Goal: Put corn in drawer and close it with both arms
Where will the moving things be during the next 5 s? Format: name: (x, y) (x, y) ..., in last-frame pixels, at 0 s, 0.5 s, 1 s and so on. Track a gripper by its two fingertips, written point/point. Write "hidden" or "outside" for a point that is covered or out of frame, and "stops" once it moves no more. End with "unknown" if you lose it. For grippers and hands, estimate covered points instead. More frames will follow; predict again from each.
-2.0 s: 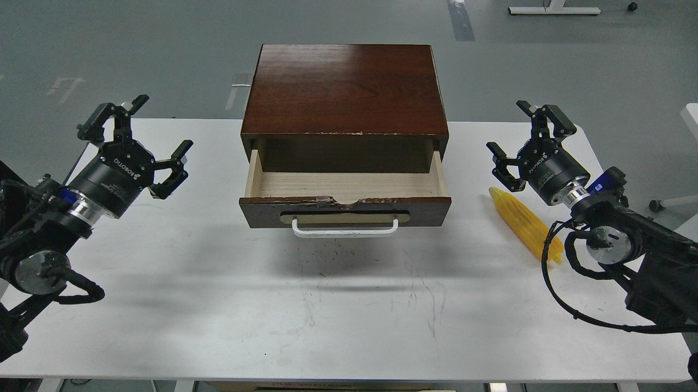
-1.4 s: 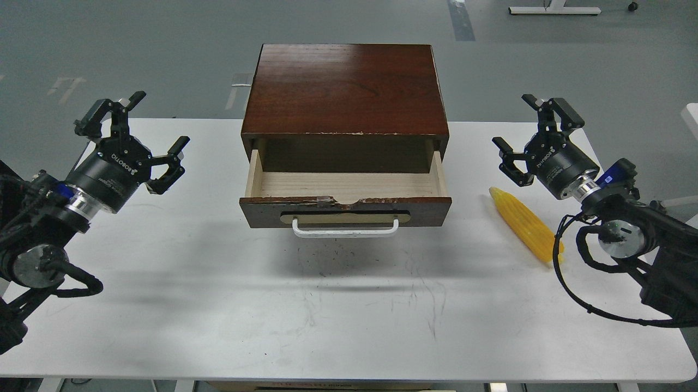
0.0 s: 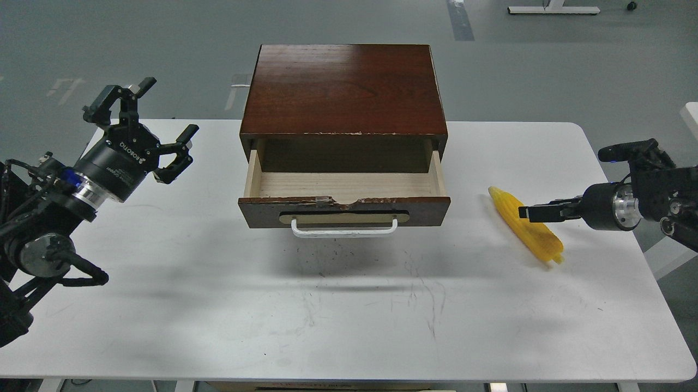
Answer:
yellow corn cob: (527, 225) (527, 225) (525, 218) (512, 73) (340, 98) (326, 151) (336, 169) (340, 173) (340, 175) (340, 179) (340, 182)
robot's left gripper: (146, 77)/(189, 119) (147, 77)/(189, 119) (149, 78)/(190, 120) (146, 73)/(188, 117) (138, 65)/(181, 109) (134, 64)/(178, 108) (134, 63)/(178, 108) (135, 64)/(179, 108) (136, 63)/(180, 108) (135, 61)/(179, 105) (133, 56)/(177, 101)
robot's right gripper: (520, 211)/(553, 206) (512, 231)/(535, 226) (522, 226)/(527, 225) (494, 71)/(501, 68) (352, 106)/(356, 99) (341, 162)/(342, 154) (349, 188)/(353, 158) (344, 185)/(349, 151) (311, 72)/(340, 32) outside/(478, 34) (551, 81)/(529, 120)

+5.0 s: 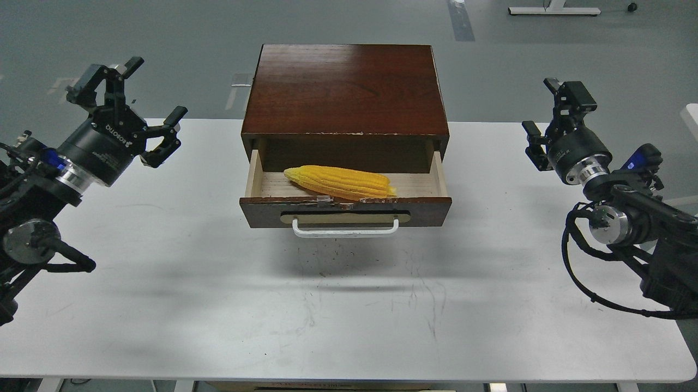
yellow corn cob: (340, 182) (340, 182) (340, 182) (340, 182) (340, 182) (340, 182) (339, 178) (338, 174) (341, 156) (338, 149) (339, 142)
wooden drawer with white handle: (345, 194) (345, 194) (345, 194) (345, 194) (345, 194) (345, 194) (343, 191) (342, 187) (343, 173) (344, 164) (345, 157)
robot's left gripper: (133, 56)/(177, 101) outside/(206, 34) (376, 138)/(369, 135) (383, 276)/(383, 276) (355, 270)/(355, 270) (342, 251)/(342, 251) (338, 239)/(338, 239) (329, 226)/(329, 226) (326, 202)/(326, 202) (325, 189)/(325, 189) (312, 169)/(312, 169)
robot's right gripper: (551, 82)/(529, 121) (539, 104)/(517, 141) (540, 106)/(518, 143) (540, 118)/(519, 154) (540, 120)/(519, 156) (539, 121)/(518, 157) (540, 121)/(519, 157) (540, 123)/(519, 159) (540, 125)/(519, 161) (540, 128)/(519, 164) (540, 132)/(519, 168)

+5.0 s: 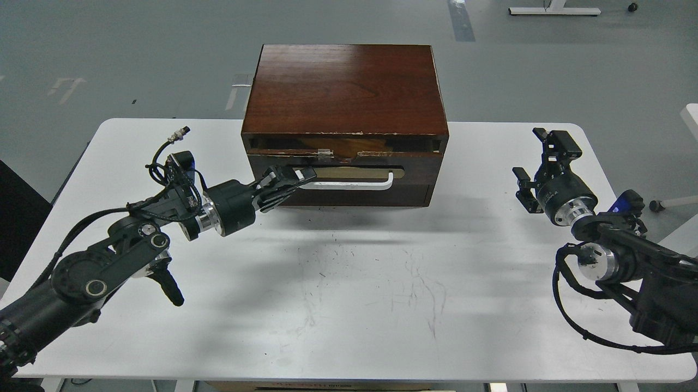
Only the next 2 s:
robot's left gripper: (312, 167)/(312, 167) (307, 161)/(307, 161) (303, 148)/(303, 148) (280, 127)/(280, 158) (157, 52)/(194, 99)

